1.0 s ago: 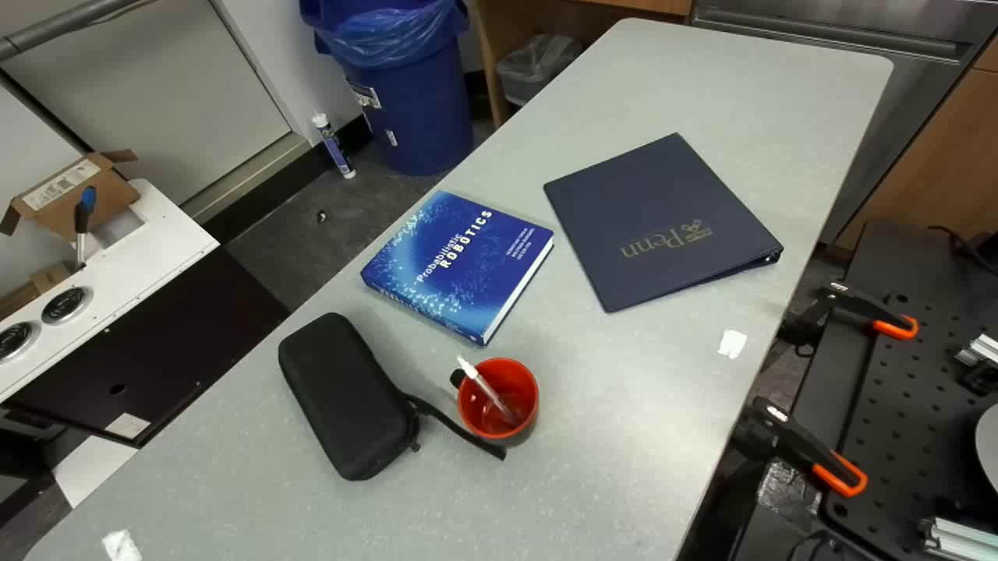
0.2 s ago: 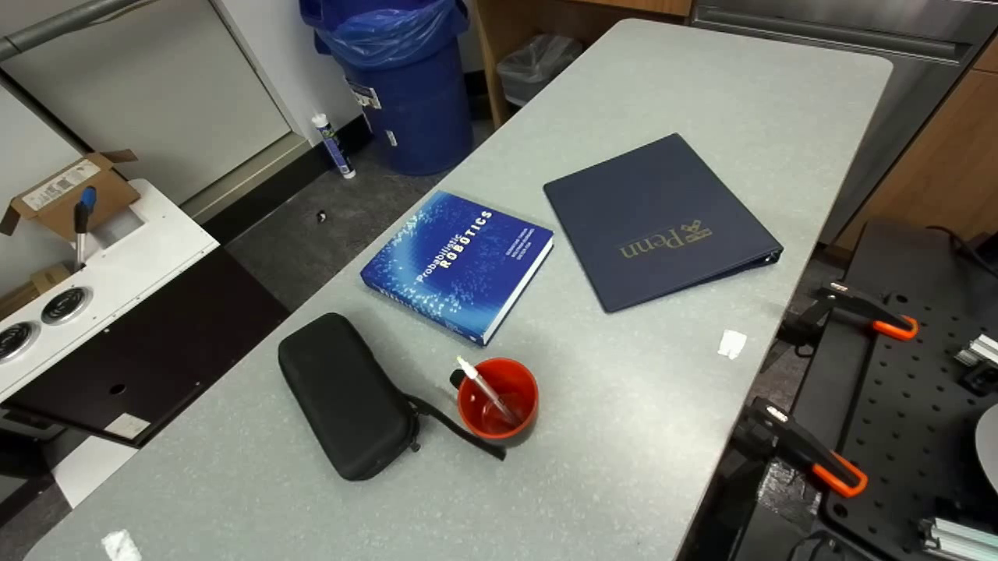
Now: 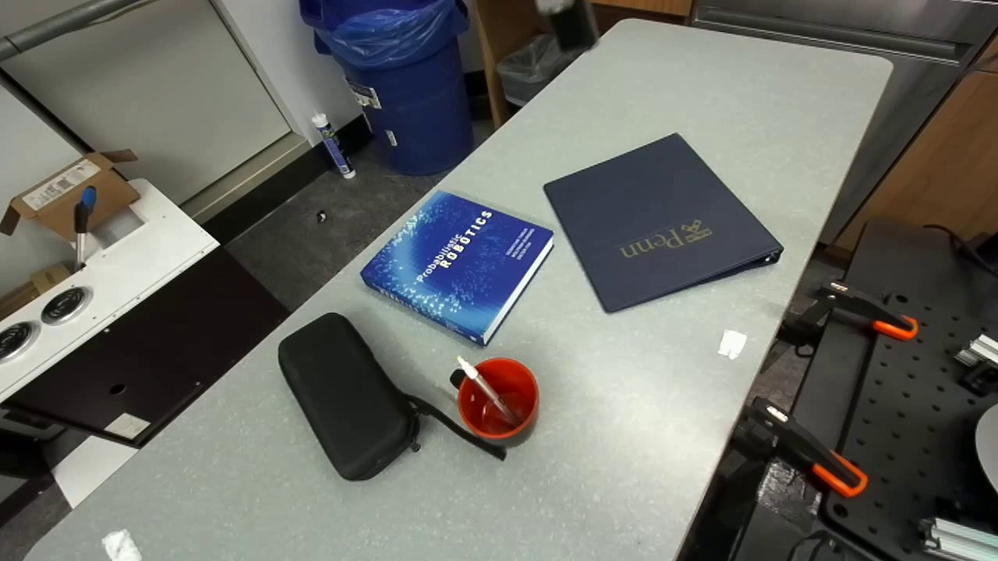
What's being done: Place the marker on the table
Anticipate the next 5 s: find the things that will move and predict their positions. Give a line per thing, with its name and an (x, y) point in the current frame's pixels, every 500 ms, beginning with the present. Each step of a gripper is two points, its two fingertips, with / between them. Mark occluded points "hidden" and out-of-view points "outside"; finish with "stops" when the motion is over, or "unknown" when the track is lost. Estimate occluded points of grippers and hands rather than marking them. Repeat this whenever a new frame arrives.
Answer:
white marker: (488, 390) (488, 390) (488, 390) (488, 390) (488, 390) (488, 390) (488, 390) (488, 390) (489, 391) (497, 371) (509, 338)
gripper: outside/(584, 37) (537, 110)/(487, 175) (534, 122)/(485, 187) (492, 233)/(444, 294) (482, 280)/(434, 342) (487, 291)/(440, 353) (495, 317)/(452, 380) (488, 321)/(445, 381) (477, 344)/(457, 373) (461, 354)/(458, 358) (447, 328)/(444, 333)

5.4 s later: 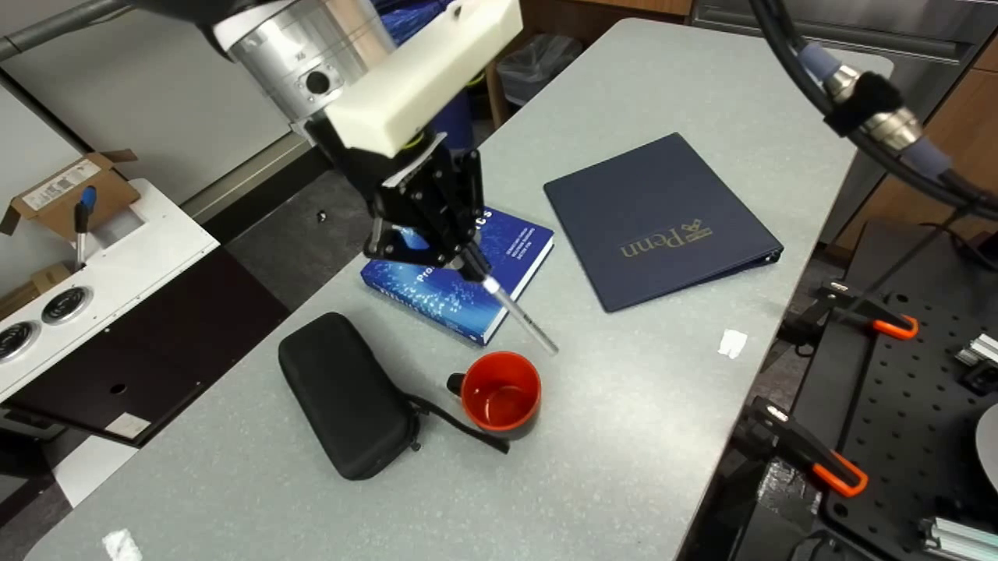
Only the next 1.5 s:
white marker: (519, 312) (559, 325) (574, 342) (560, 357)
gripper: (482, 266)/(479, 271) (564, 269)/(562, 273) (536, 314)/(534, 318) (525, 314)/(510, 337)

